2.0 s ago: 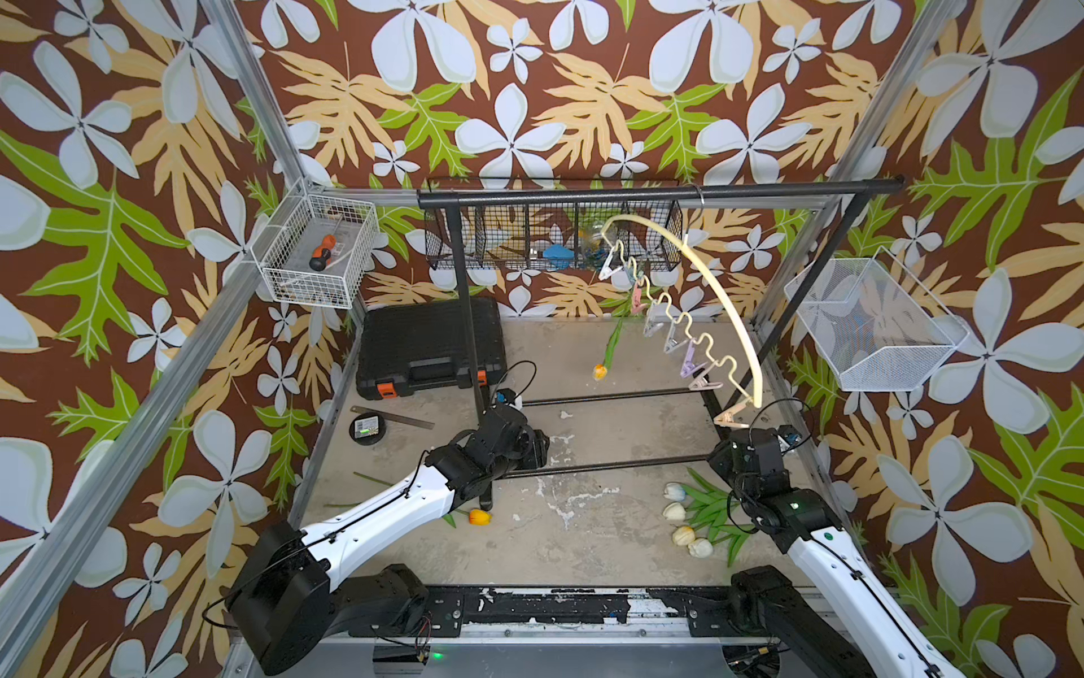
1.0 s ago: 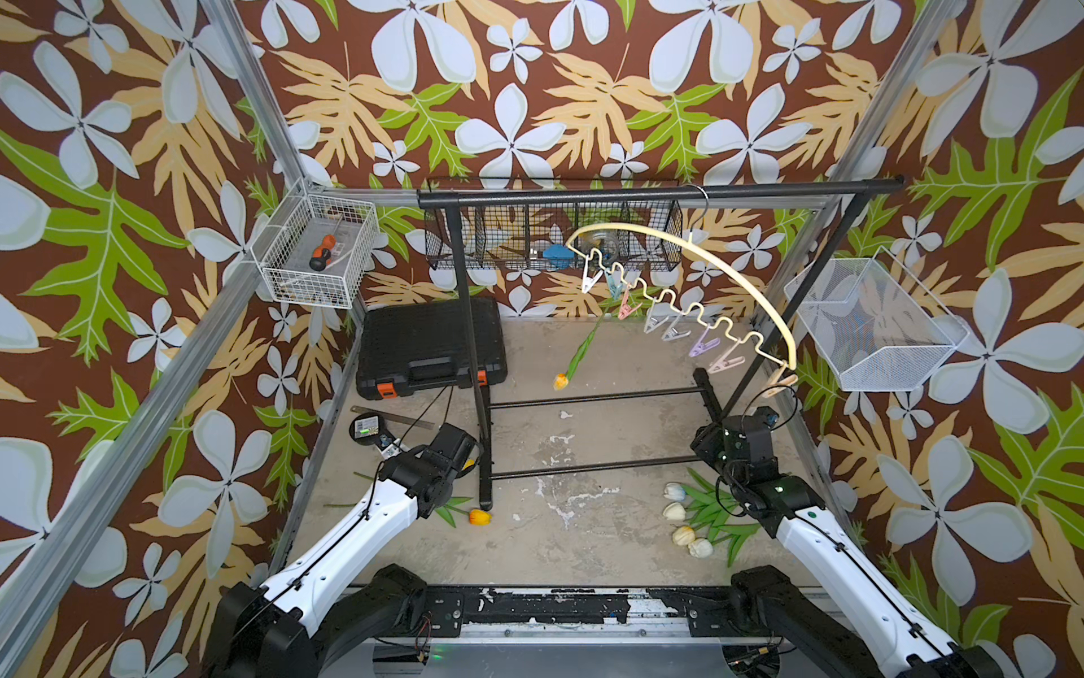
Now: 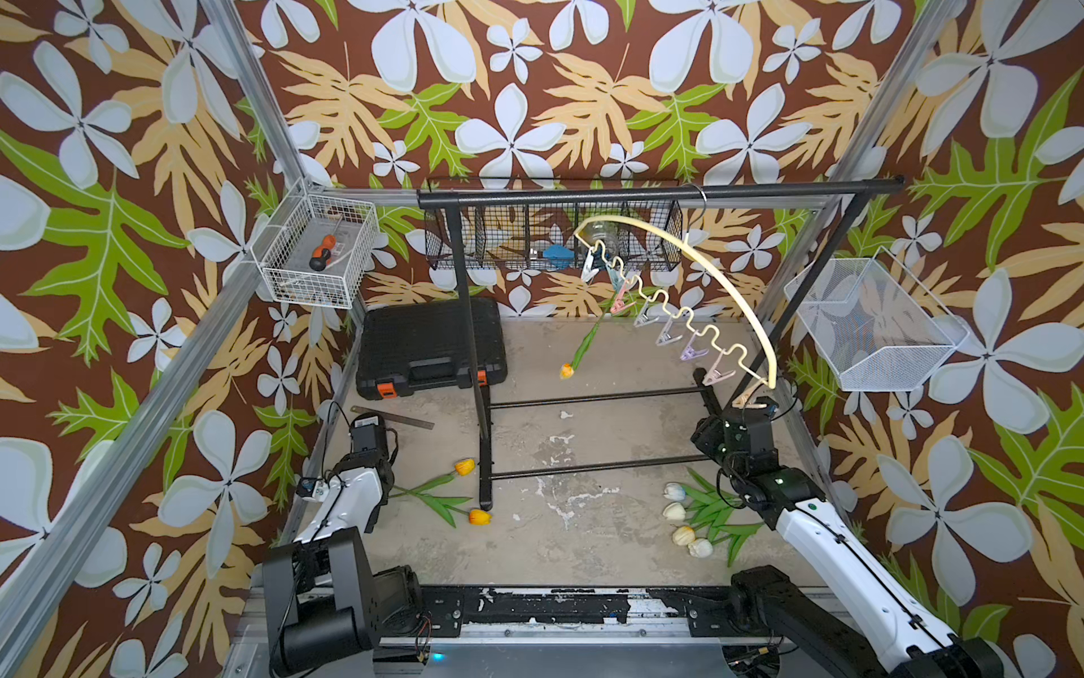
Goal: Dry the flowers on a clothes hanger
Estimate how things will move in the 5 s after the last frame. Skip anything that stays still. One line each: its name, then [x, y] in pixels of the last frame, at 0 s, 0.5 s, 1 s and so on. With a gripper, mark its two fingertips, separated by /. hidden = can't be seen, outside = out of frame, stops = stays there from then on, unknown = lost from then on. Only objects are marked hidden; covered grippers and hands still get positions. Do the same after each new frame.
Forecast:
yellow tulip: [593, 332] [600, 325] [593, 334] [598, 334] [597, 334] [596, 334] [597, 334] [595, 335] [596, 334] [610, 331] [624, 327]
orange tulip: [420, 483] [420, 485] [420, 485] [420, 485] [420, 484] [420, 483] [425, 454] [440, 430] [478, 442] [529, 472] [570, 484]
left gripper: [368, 442]/[388, 458] [368, 431]/[383, 453] [368, 425]/[379, 456] [369, 425]/[378, 458] [370, 427]/[376, 448] [371, 429]/[375, 438] [372, 426]/[375, 432] [393, 417]/[396, 422] [451, 405]/[452, 411] [522, 391]/[523, 396] [581, 377]/[581, 382]
right gripper: [700, 422]/[691, 441] [700, 420]/[689, 439] [700, 420]/[689, 439] [703, 420]/[694, 439] [704, 420]/[694, 439] [704, 419]/[694, 439] [692, 407]/[689, 431] [679, 396]/[683, 423] [663, 395]/[665, 416] [636, 408]/[633, 424] [618, 422]/[618, 446]

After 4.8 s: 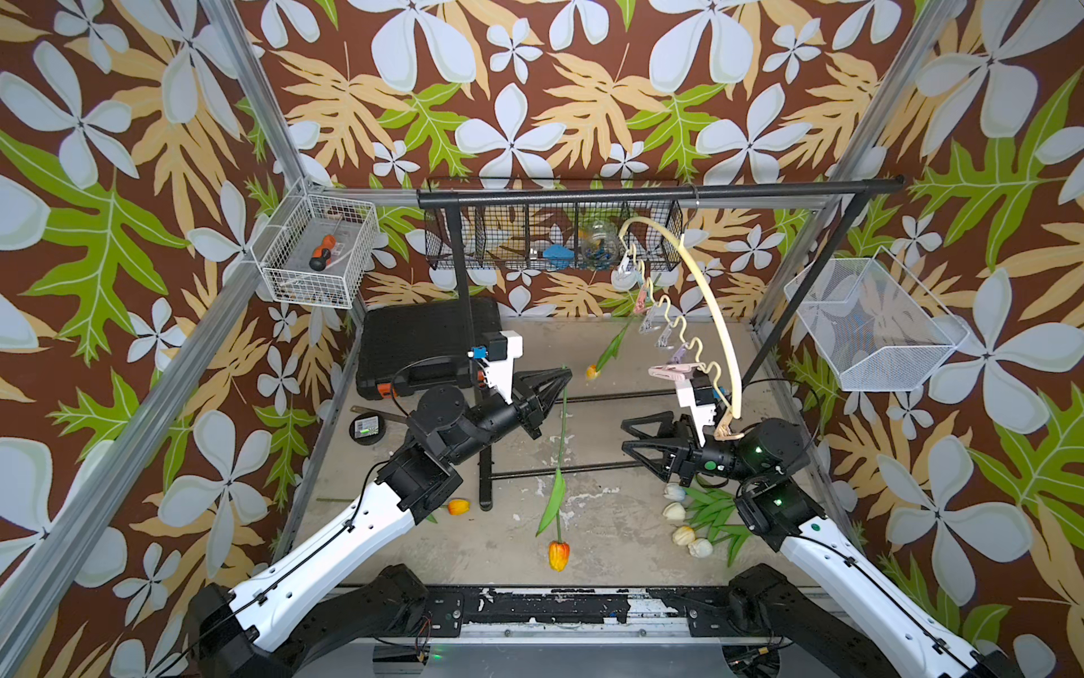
yellow clothes hanger with clips: [683, 319] [683, 319] [674, 319] [675, 319] [675, 318] [674, 314] [672, 309] [671, 305] [660, 298] [646, 293] [641, 295]
yellow tulip: [620, 332] [630, 319] [613, 322] [626, 321] [622, 320] [611, 321] [605, 324] [599, 326] [594, 330] [570, 336] [554, 338]
orange tulip: [559, 483] [588, 486] [605, 481] [610, 479] [617, 475] [632, 456] [647, 409] [662, 363] [655, 339] [645, 337] [663, 345]
left gripper: [569, 371]/[569, 376] [598, 385]/[600, 390] [611, 376]/[613, 381] [604, 369]/[614, 382] [580, 360]/[605, 383] [572, 348]/[600, 369] [578, 325]/[605, 343] [584, 302]/[610, 317] [592, 289]/[615, 304] stops
right gripper: [622, 422]/[622, 446] [613, 422]/[613, 446] [610, 427]/[608, 449] [608, 435]/[608, 446] [616, 443]/[616, 448] [633, 425]/[633, 431] [651, 375]/[651, 380] [670, 324]/[670, 329] [662, 297]/[662, 302] [653, 293]/[653, 298] [674, 302]/[674, 307]

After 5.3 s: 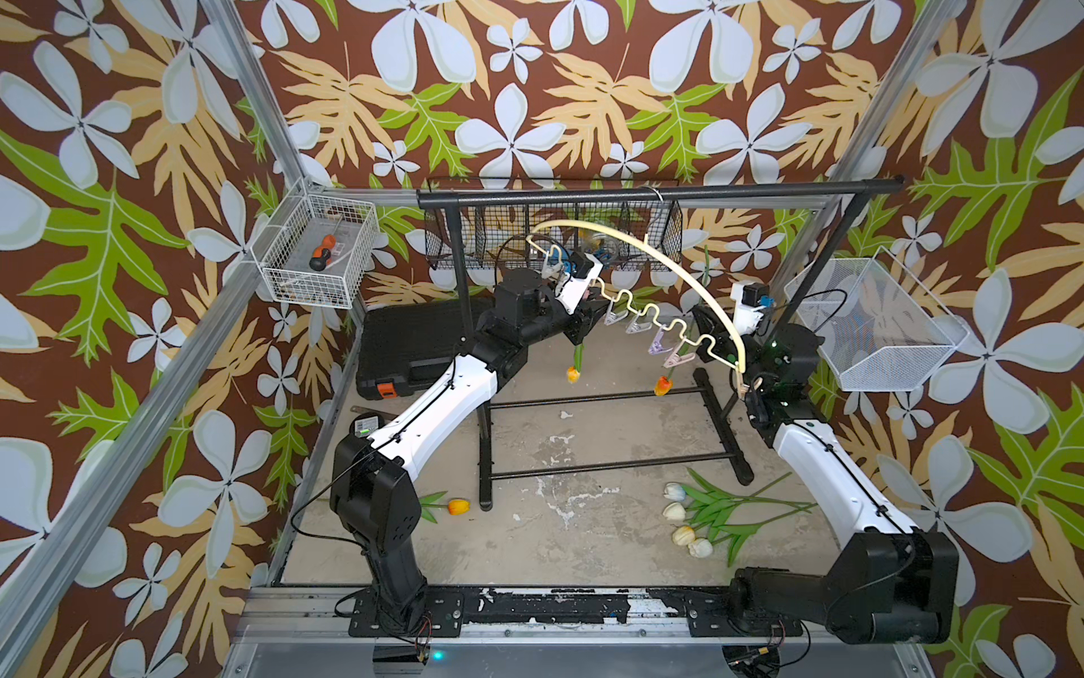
yellow clothes hanger with clips: [640, 297] [649, 301] [657, 306] [659, 305] [657, 305] [659, 310] [658, 308] [655, 306] [656, 307] [656, 311] [651, 315]
orange tulip: [683, 349] [685, 360] [687, 371] [685, 355] [688, 355] [679, 346] [655, 341] [637, 336] [627, 333] [618, 330] [612, 326]
right gripper: [693, 307]/[693, 312] [698, 321]/[698, 327] [704, 336]/[704, 341] [703, 315]/[703, 320] [708, 315]/[708, 320] [697, 302]/[697, 307] [666, 294]/[666, 299] [647, 291]/[647, 296] [636, 288]/[636, 293] [627, 283]/[627, 288] [622, 277]/[622, 282]

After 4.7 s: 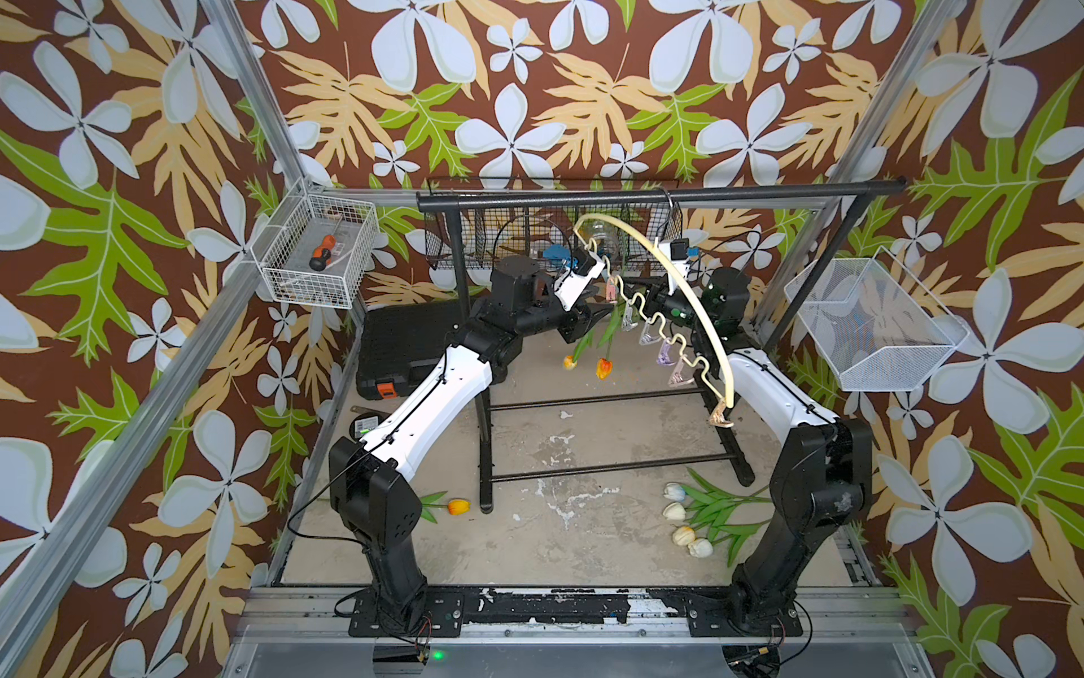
yellow tulip: [591, 331] [596, 327] [589, 325] [578, 332] [572, 341] stops
orange tulip: [615, 329] [610, 324] [604, 318] [599, 317] [596, 317] [592, 318] [591, 319] [591, 319] [593, 327] [599, 337] [600, 354]
right gripper: [625, 281]/[625, 286] [620, 275]/[620, 280] [614, 268]/[614, 273] [608, 266]/[608, 271] [603, 264]/[603, 269] [600, 264]/[600, 269] [600, 264]/[600, 270] [600, 264]/[600, 270] [608, 282]/[608, 287] [618, 297]/[618, 302] [610, 311]/[610, 316]

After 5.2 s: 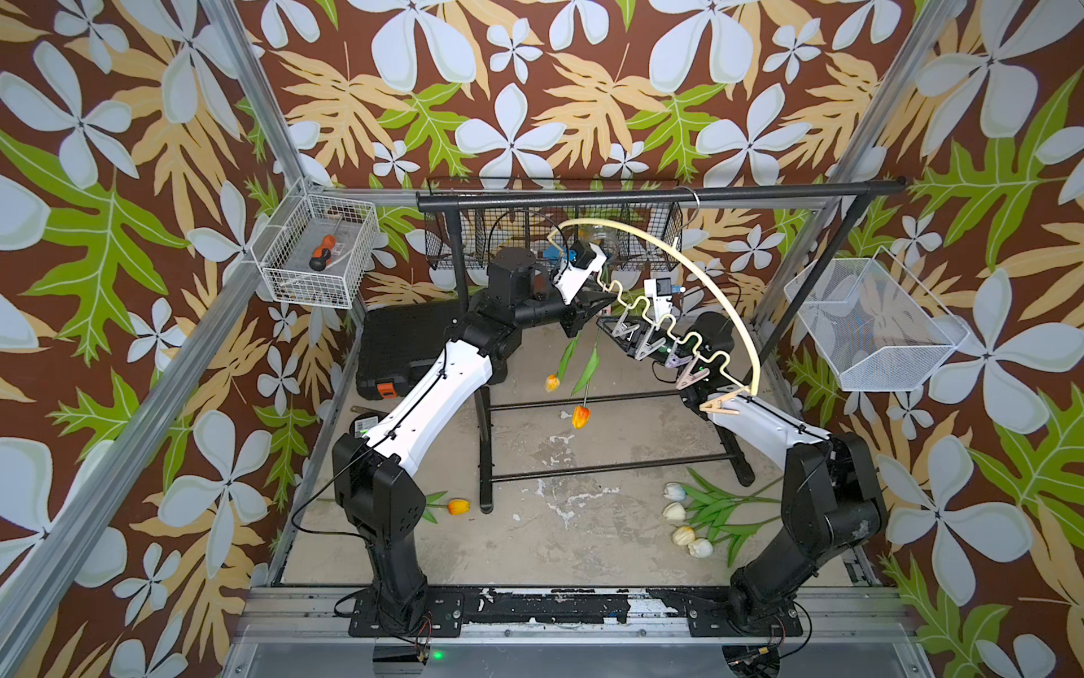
yellow clothes hanger with clips: [661, 308] [661, 305] [655, 305] [650, 305] [638, 310] [620, 316] [592, 322] [576, 313] [559, 322] [547, 327] [538, 328]
yellow tulip: [572, 342] [569, 342] [563, 324] [561, 314] hidden hidden hidden [496, 347] hidden hidden [564, 320]
orange tulip: [594, 364] [591, 371] [591, 373] [591, 375] [568, 357] [544, 362] [524, 391] [528, 384] [533, 358] [544, 347] [554, 339]
left gripper: [610, 293]/[618, 300] [610, 293]/[618, 300] [607, 292]/[618, 302] [603, 292]/[618, 305] [581, 320]/[599, 327] [559, 347]/[578, 350] [545, 360]/[560, 366] [551, 348]/[571, 352] [541, 347]/[561, 352] [517, 343]/[535, 348] [495, 339]/[512, 346]
right gripper: [600, 320]/[600, 325] [594, 325]/[594, 331] [595, 327]/[595, 332] [596, 329]/[596, 334] [602, 326]/[602, 338] [610, 323]/[609, 341] [621, 320]/[620, 341] [620, 319]/[622, 334] [628, 315]/[623, 325] [634, 310]/[627, 321] [638, 305]/[631, 316]

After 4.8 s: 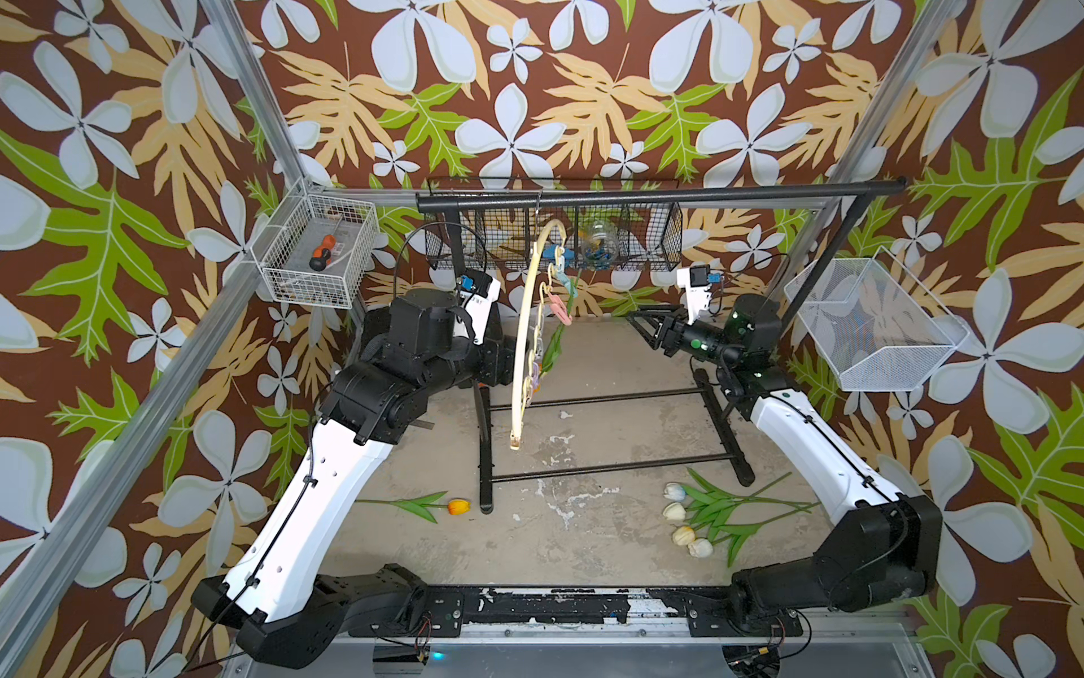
orange tulip: [403, 503] [403, 503] [403, 503] [403, 503] [403, 503] [403, 503] [403, 503] [400, 497] [385, 465] [385, 432] [416, 420]
left gripper: [501, 339]/[518, 344] [486, 339]/[503, 349] [466, 370]/[483, 381] [443, 422]/[460, 432] [402, 450]/[426, 459] [386, 465]/[405, 474] [378, 479]/[389, 487] [370, 483]/[375, 491] [366, 449]/[371, 454] [372, 405]/[377, 410] [409, 383]/[413, 388]
right gripper: [637, 307]/[630, 319] [640, 302]/[633, 313] [646, 304]/[638, 314] [652, 311]/[646, 321] [654, 323]/[647, 332] [652, 331]/[646, 339] [650, 338]/[645, 346] [650, 343]/[644, 350] [654, 340]/[647, 347] [651, 339]/[645, 350] [646, 344]/[642, 359]

